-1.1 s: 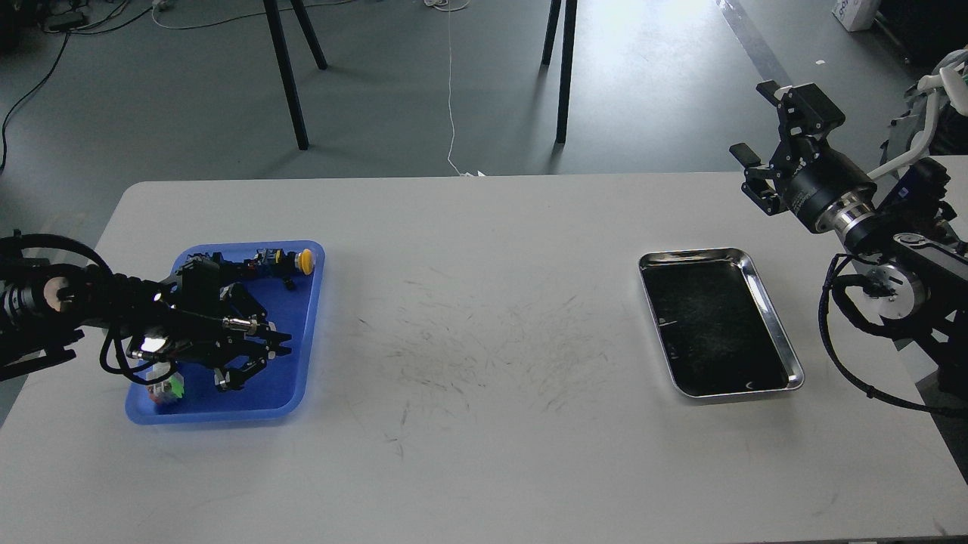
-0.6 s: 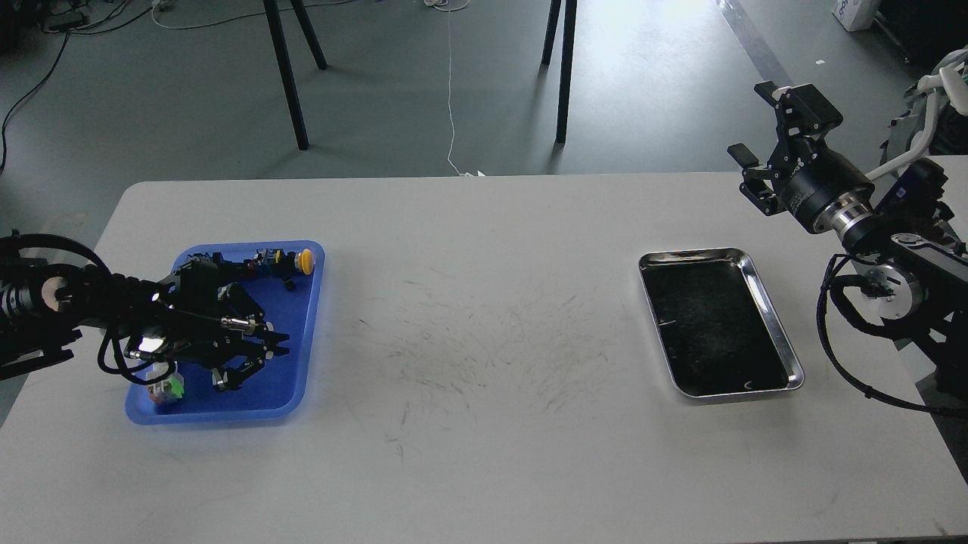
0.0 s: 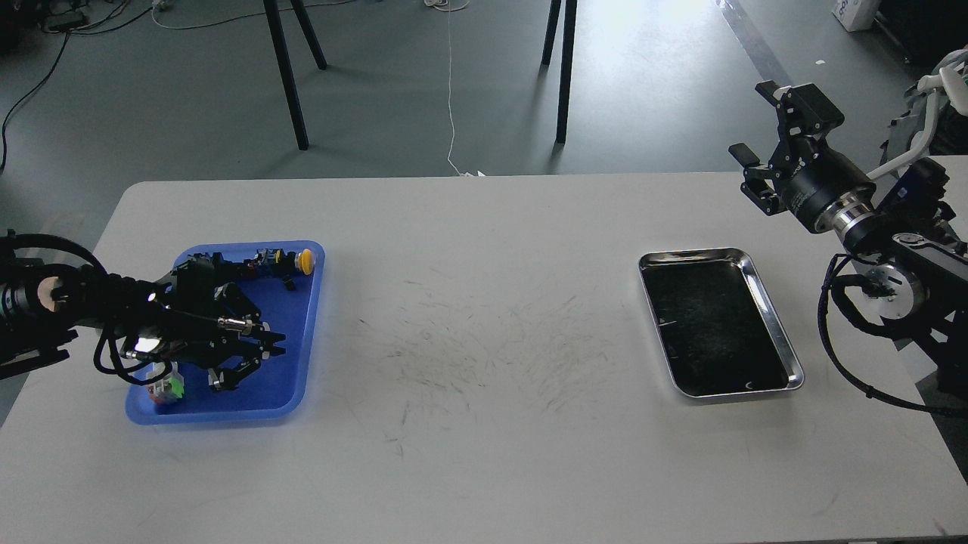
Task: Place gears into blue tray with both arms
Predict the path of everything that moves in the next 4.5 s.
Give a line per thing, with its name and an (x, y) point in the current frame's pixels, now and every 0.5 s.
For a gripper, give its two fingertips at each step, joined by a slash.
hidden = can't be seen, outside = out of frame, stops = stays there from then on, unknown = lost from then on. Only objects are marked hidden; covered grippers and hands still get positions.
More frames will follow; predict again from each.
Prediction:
robot's left gripper: (282, 353)/(281, 344) (281, 355)/(280, 343) (277, 367)/(275, 323) (290, 350)/(279, 292) (296, 291)/(269, 239) (311, 220)/(267, 190) (350, 170)/(308, 172) (332, 121)/(316, 159) (271, 104)/(295, 155) (288, 120)/(316, 170)

